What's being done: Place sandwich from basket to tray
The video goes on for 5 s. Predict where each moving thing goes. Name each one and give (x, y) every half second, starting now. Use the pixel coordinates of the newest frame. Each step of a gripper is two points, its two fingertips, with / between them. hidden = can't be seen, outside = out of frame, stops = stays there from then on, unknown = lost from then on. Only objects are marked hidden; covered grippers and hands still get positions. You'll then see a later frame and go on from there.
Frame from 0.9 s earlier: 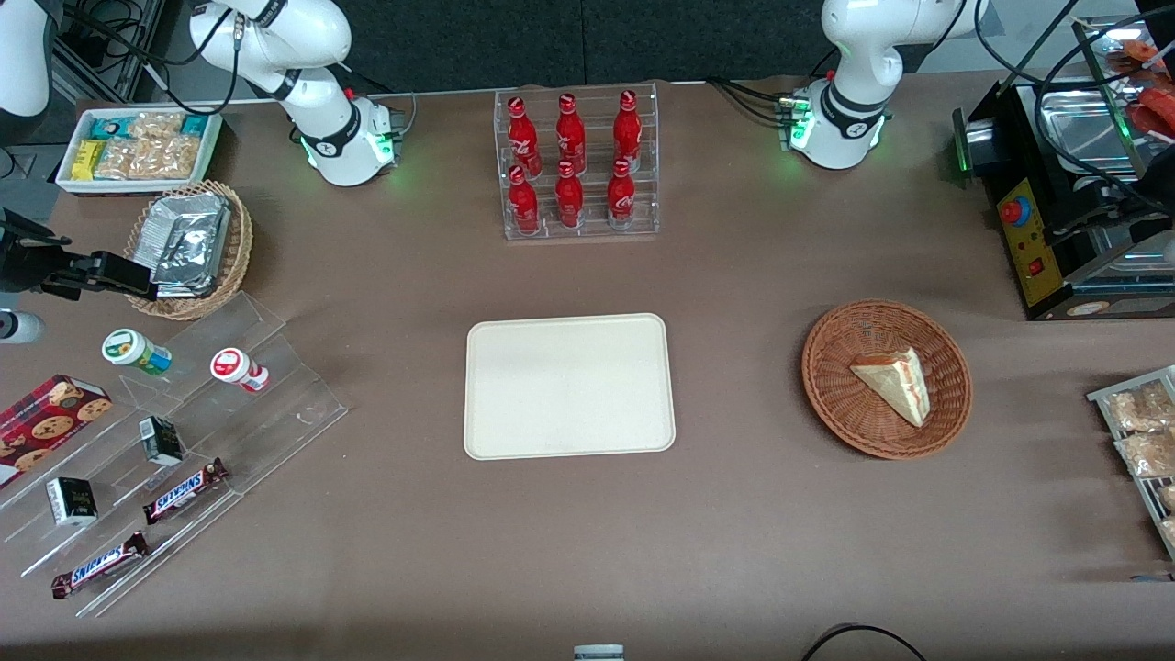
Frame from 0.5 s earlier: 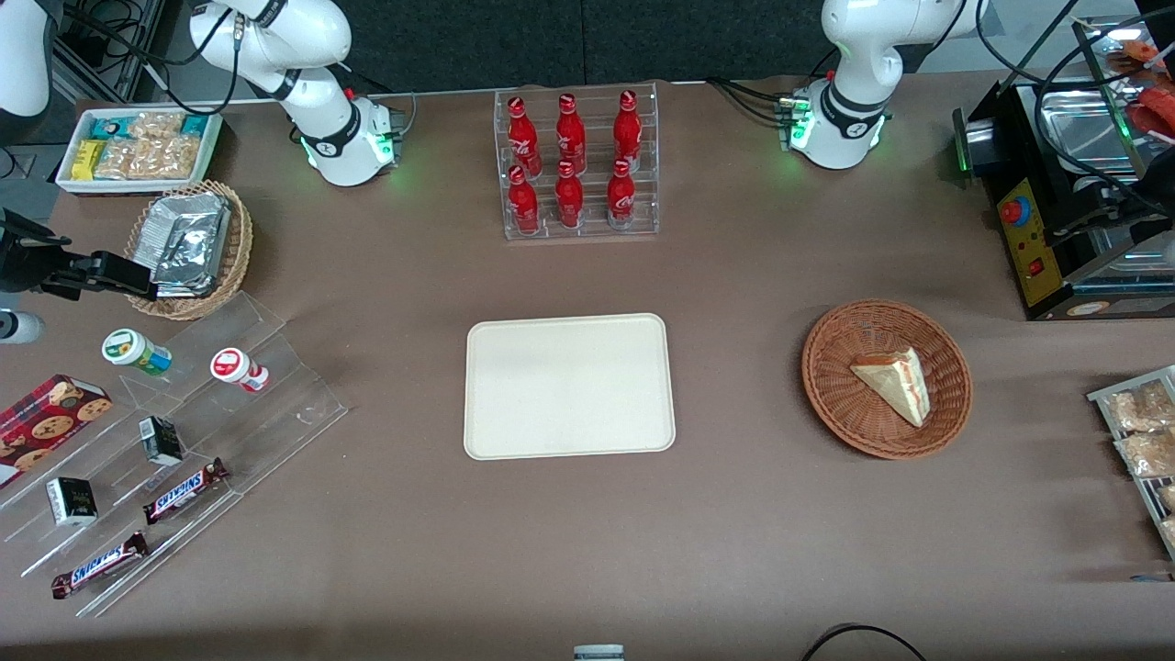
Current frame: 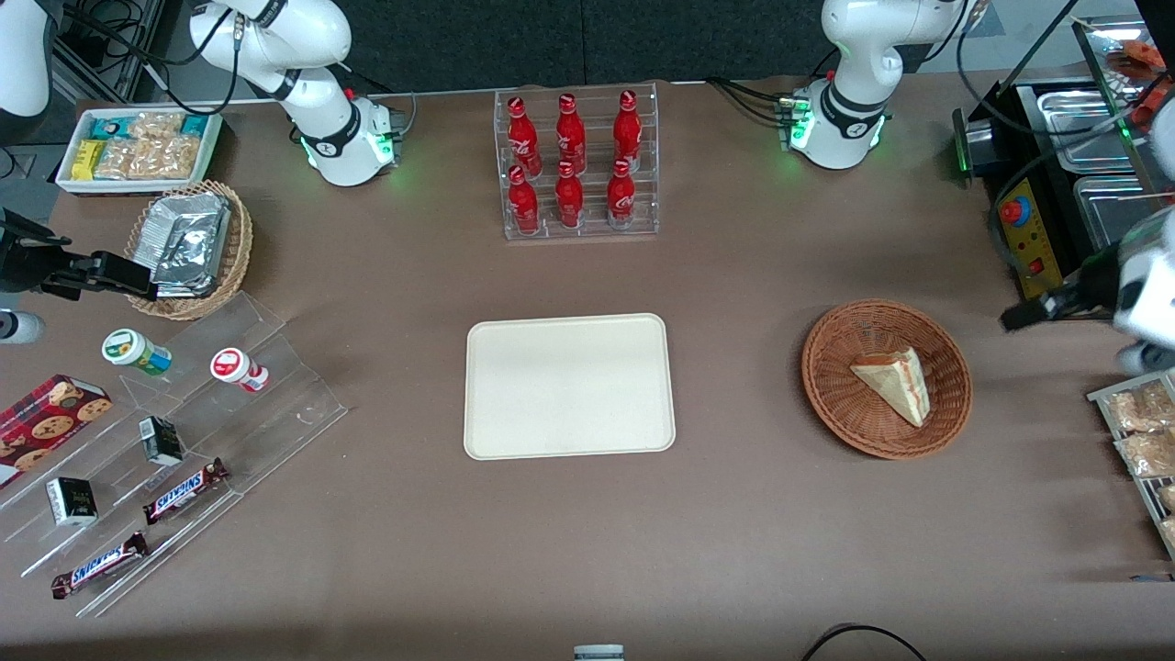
triangular sandwich: (896, 384) (896, 384) (896, 384) (896, 384) (896, 384) (895, 384) (880, 377) (779, 369) (688, 376) (626, 386) (609, 389)
gripper: (1006, 323)/(1069, 301) (922, 394)/(958, 354) (905, 392)/(931, 353) (897, 387)/(920, 348) (888, 387)/(911, 349) (888, 378)/(897, 364) (888, 361)/(894, 355) (772, 335)/(781, 331) (661, 339)/(670, 338) (617, 362)/(626, 361) (605, 364)/(613, 363)

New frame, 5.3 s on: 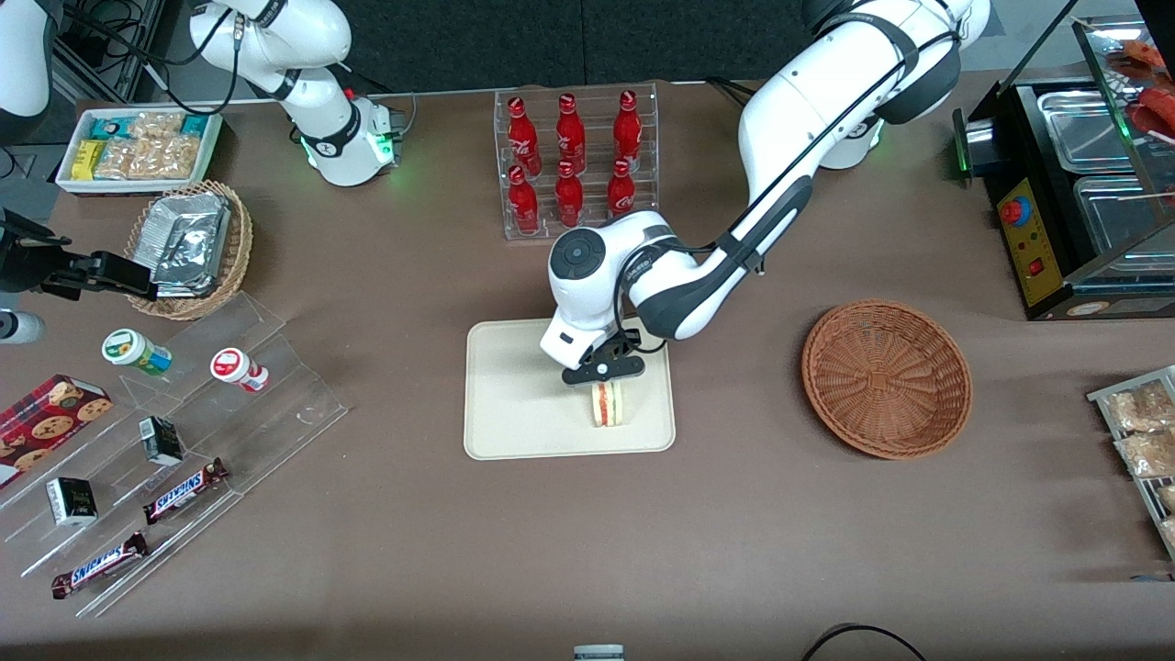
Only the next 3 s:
gripper: (602, 365)/(609, 364) (584, 372)/(622, 365) (632, 380)/(686, 355) (789, 351)/(850, 318) (848, 312)/(915, 291) (1007, 208)/(1081, 200) (1009, 206)/(1083, 203)

